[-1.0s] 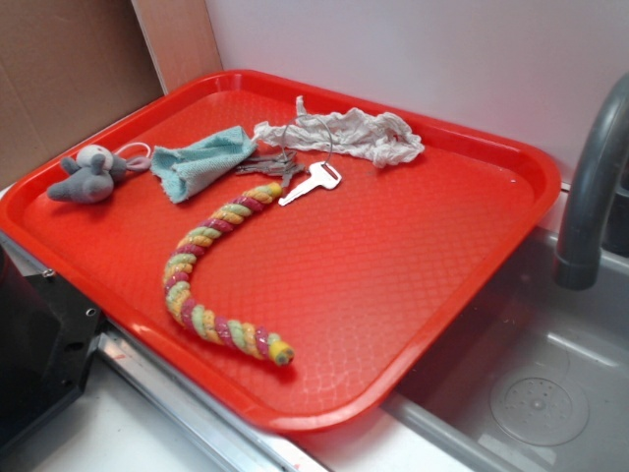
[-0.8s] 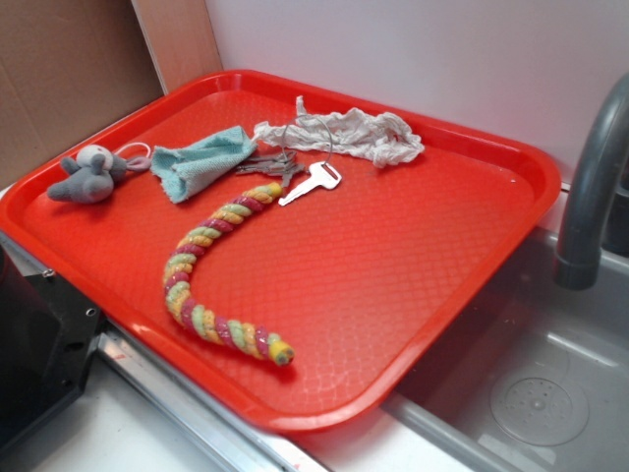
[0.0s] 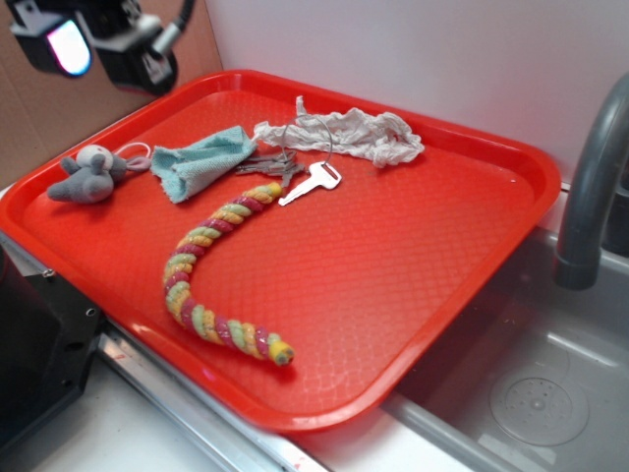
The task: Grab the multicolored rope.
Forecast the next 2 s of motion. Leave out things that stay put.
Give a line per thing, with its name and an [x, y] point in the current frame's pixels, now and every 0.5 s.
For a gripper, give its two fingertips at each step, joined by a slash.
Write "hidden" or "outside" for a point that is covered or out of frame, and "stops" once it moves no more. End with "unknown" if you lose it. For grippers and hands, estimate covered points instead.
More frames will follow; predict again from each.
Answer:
robot's right gripper: [87, 68]/[153, 77] [171, 176]/[236, 193] [194, 224]/[250, 242] [213, 232]/[256, 248] [226, 235]/[250, 244]

